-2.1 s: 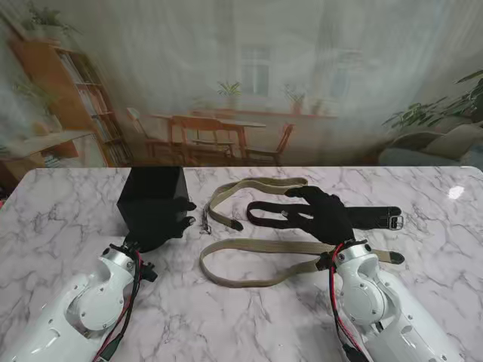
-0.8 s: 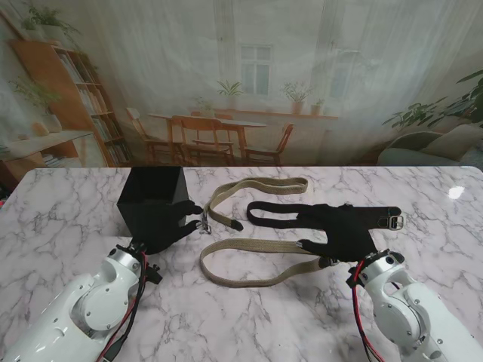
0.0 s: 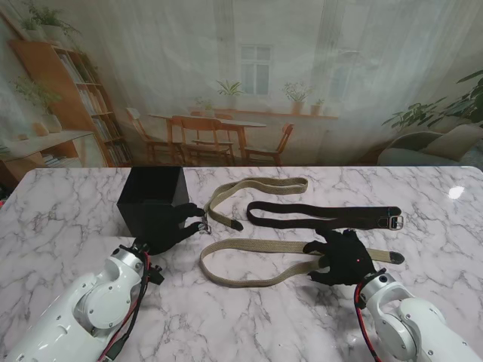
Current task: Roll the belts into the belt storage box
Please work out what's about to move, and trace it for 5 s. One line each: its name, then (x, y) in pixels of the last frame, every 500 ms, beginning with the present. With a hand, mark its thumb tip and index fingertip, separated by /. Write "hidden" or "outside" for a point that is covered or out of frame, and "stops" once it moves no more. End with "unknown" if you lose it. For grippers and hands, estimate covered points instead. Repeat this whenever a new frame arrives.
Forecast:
khaki woven belt: (281, 259) (281, 260) (283, 261) (285, 261) (288, 262) (289, 260) (290, 257) (293, 254) (280, 257) (267, 261) (258, 262)
left hand: (203, 226)/(205, 213) (205, 228)/(206, 215) (211, 233)/(213, 220) (226, 251)/(234, 227) (244, 279)/(265, 236) (246, 290)/(268, 248) (248, 289)/(262, 259) (248, 275)/(247, 264) (228, 276)/(229, 267) (208, 279)/(213, 269) (199, 272)/(203, 257)
right hand: (309, 275)/(304, 250) (309, 279)/(308, 260) (315, 279)/(316, 267) (326, 278)/(328, 269) (335, 277)/(338, 268) (336, 270)/(339, 261) (335, 266)/(339, 257) (336, 264)/(340, 254) (346, 268)/(351, 261) (355, 273)/(362, 267) (355, 273)/(362, 267)

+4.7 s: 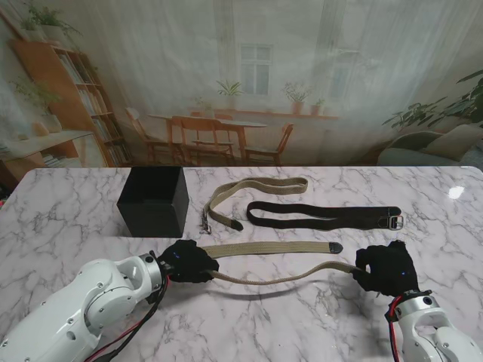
khaki woven belt: (268, 262) (253, 262) (244, 272) (241, 277) (238, 278) (237, 278) (237, 278) (238, 277) stops
left hand: (211, 278)/(217, 268) (193, 270)/(197, 252) (180, 296)/(190, 281) (163, 298)/(174, 285) (165, 296)/(175, 276) (177, 273)/(185, 249) (187, 255)/(193, 232) (190, 254)/(196, 231) (192, 256)/(198, 233) stops
right hand: (354, 275)/(360, 268) (355, 272)/(362, 266) (362, 277)/(369, 269) (363, 277)/(370, 270) (352, 277)/(358, 267) (345, 274)/(350, 257) (351, 273)/(344, 260) (355, 272)/(346, 265) (356, 271)/(351, 265) (360, 274)/(348, 265) (356, 281)/(342, 271)

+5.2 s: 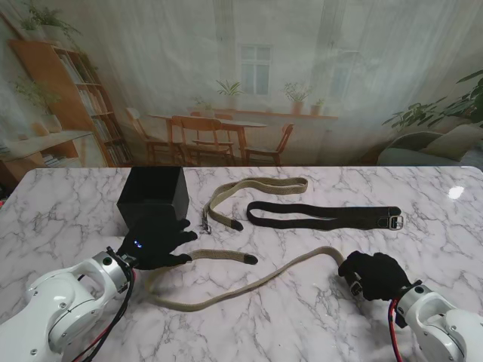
khaki woven belt: (240, 276) (239, 278) (239, 280) (239, 281) (241, 279) (244, 278) (249, 278) stops
right hand: (352, 284)/(340, 274) (355, 287)/(346, 279) (344, 286)/(343, 278) (339, 283)/(333, 268) (336, 282)/(325, 264) (331, 289)/(333, 280) (343, 289)/(337, 280) (343, 292)/(333, 282) (338, 289)/(334, 277) (334, 282)/(322, 266) (331, 280)/(317, 266)

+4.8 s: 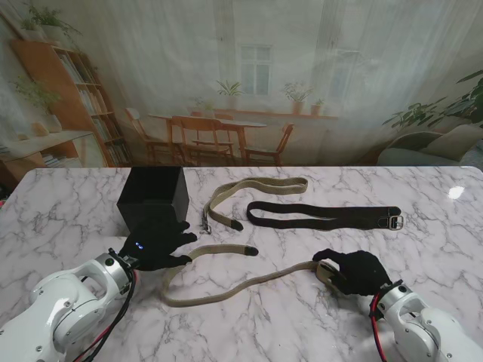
khaki woven belt: (251, 275) (251, 275) (256, 275) (259, 273) (258, 272) (258, 273) (262, 274) (265, 274) stops
right hand: (332, 279)/(314, 259) (329, 283)/(323, 278) (332, 289)/(324, 282) (332, 291)/(324, 284) (330, 292)/(322, 285) (327, 291)/(319, 286) (323, 285)/(314, 284) (318, 279)/(309, 282) (322, 282)/(310, 283) (326, 286)/(312, 284) (329, 290)/(314, 285)

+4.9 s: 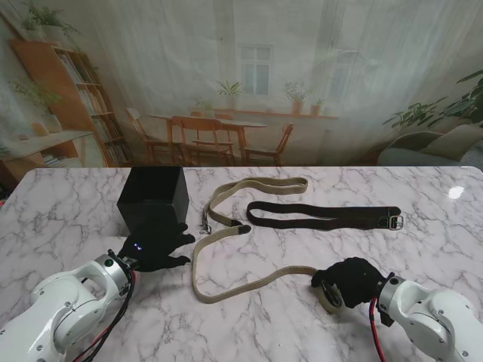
khaki woven belt: (268, 276) (268, 277) (269, 277) (269, 276) (270, 271) (271, 269) (272, 268) (276, 267) (279, 266) stops
right hand: (329, 289)/(313, 285) (329, 293)/(316, 284) (328, 296)/(318, 284) (327, 294)/(319, 277) (324, 290)/(309, 269) (322, 287)/(308, 273) (321, 285)/(310, 281) (324, 294)/(316, 285) (327, 295)/(318, 284) (334, 291)/(318, 279) (331, 291)/(316, 280)

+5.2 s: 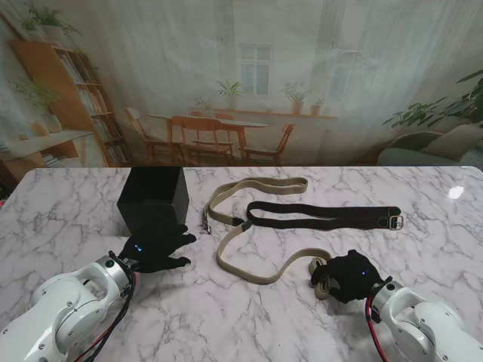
left hand: (190, 262)/(196, 239) (190, 262)/(196, 239) (191, 262)/(196, 239) (191, 262)/(196, 239) (191, 262)/(196, 239) (191, 262)/(196, 239) (191, 262)/(196, 239) (191, 262)/(196, 239) (200, 277)/(213, 249) (212, 295)/(234, 261) (219, 289)/(231, 271)
right hand: (330, 291)/(313, 283) (327, 292)/(312, 283) (326, 294)/(311, 284) (322, 297)/(311, 282) (318, 300)/(311, 281) (326, 298)/(318, 256) (323, 302)/(316, 272) (324, 294)/(321, 273) stops

